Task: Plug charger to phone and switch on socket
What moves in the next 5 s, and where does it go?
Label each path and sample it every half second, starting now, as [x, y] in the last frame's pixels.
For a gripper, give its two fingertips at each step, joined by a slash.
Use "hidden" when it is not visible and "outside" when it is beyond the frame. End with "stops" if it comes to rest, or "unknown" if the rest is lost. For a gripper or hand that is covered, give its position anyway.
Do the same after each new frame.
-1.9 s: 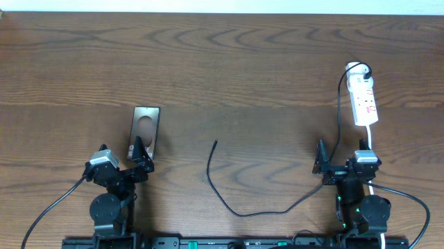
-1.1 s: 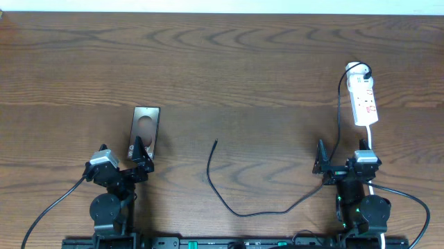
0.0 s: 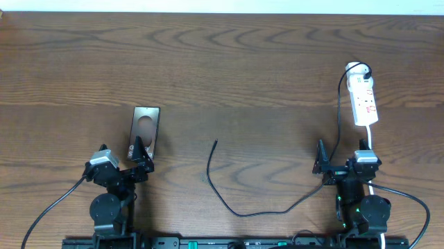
robot's left gripper: [108, 146]/[139, 138] [108, 146]/[139, 138] [108, 145]/[139, 138] [104, 144]/[136, 136] [94, 109]/[132, 102] [113, 108]/[144, 103] [117, 114]/[150, 109] [120, 120]/[152, 116] [124, 130]/[156, 128] [130, 133]/[160, 132] [130, 130]/[161, 130]

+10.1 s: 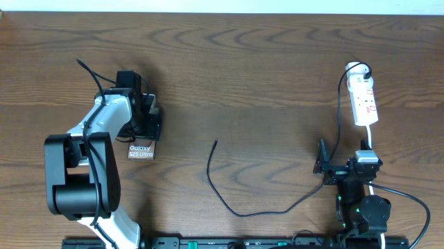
Galaxy smartphone: [144, 133] [144, 133] [144, 133] [143, 131] [150, 123] [169, 110] [183, 101] [188, 99] [187, 97] stops
robot's left gripper: [135, 134]/[157, 136] [135, 134]/[157, 136] [135, 134]/[157, 136] [135, 134]/[157, 136] [132, 121]/[155, 123] [157, 116]/[177, 112] [182, 110]/[192, 91] [189, 109]/[192, 84] [186, 106]/[186, 80] stops
robot's right gripper: [322, 141]/[360, 141] [322, 141]/[360, 141] [322, 141]/[360, 141] [322, 141]/[360, 141] [322, 141]/[360, 141] [322, 141]/[360, 141] [322, 141]/[360, 141] [322, 141]/[360, 141] [322, 141]/[360, 141] [322, 141]/[360, 141] [312, 144]/[347, 139]

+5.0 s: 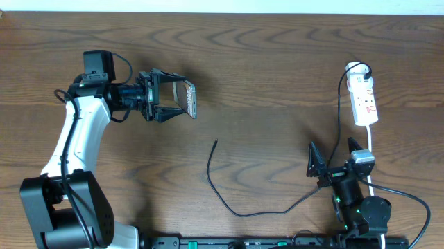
Galaxy smartphone: [184, 95] [183, 95] [179, 98] [189, 105] [200, 110] [207, 114] [210, 115] stops
robot's left gripper: [185, 106]/[184, 79] [184, 106]/[184, 79] [181, 107]/[183, 82] [188, 114]/[194, 90] [191, 118]/[199, 94] [203, 123]/[211, 100] [203, 124]/[209, 100] [205, 125]/[212, 101] stops
robot's right gripper: [312, 144]/[347, 139] [311, 134]/[346, 126] [273, 86]/[285, 79] [213, 115]/[224, 111] [200, 119]/[217, 113] [199, 115]/[217, 115] [201, 113]/[215, 115] [202, 115]/[215, 117] [203, 116]/[212, 118] [204, 116]/[211, 117] [207, 116]/[211, 117]

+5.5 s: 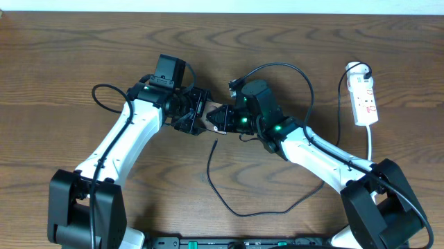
Galaxy smartphone: [212, 117] [212, 117] [224, 115] [241, 87] [247, 77] [237, 73] [222, 66] [210, 71] [209, 69] [207, 68] [206, 66]
robot's left gripper: [206, 126]/[212, 102] [205, 126]/[213, 102] [205, 127]/[215, 99] [180, 111]/[189, 84] [179, 93]/[188, 69] [183, 81]/[190, 60] [200, 70]/[204, 50] [212, 72]/[217, 49] [205, 65]/[207, 41] [204, 58]/[204, 42] [204, 56]/[204, 52]
robot's right gripper: [209, 117]/[209, 117] [209, 117]/[209, 117] [227, 115]/[227, 116] [247, 85]/[247, 86] [250, 78]/[250, 79] [245, 70]/[245, 70] [224, 67]/[224, 68] [209, 71]/[209, 72] [210, 70]/[210, 70] stops

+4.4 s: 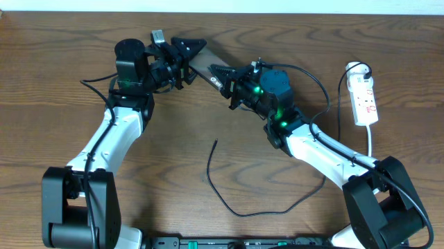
Galaxy smartphone: [207, 68] [206, 66] [205, 65] [205, 65] [203, 66] [201, 67] [199, 67] [177, 65] [165, 67] [160, 68] [159, 68]
robot's left gripper: [204, 58]/[204, 42] [204, 56]/[204, 50] [203, 55]/[203, 54] [203, 55]/[203, 54] [202, 60]/[203, 48] [203, 55]/[203, 54] [202, 55]/[202, 54] [174, 53]/[174, 52] [168, 59]/[168, 58] [166, 61]/[166, 60] [165, 60]/[164, 59]
robot's right gripper: [211, 69]/[211, 69] [209, 68]/[209, 68] [209, 67]/[209, 68] [208, 67]/[208, 68] [206, 69]/[206, 69] [203, 70]/[203, 71] [203, 65]/[203, 76] [210, 59]/[213, 85] [214, 83]/[228, 105] [218, 105]/[237, 116] [221, 120]/[237, 128]

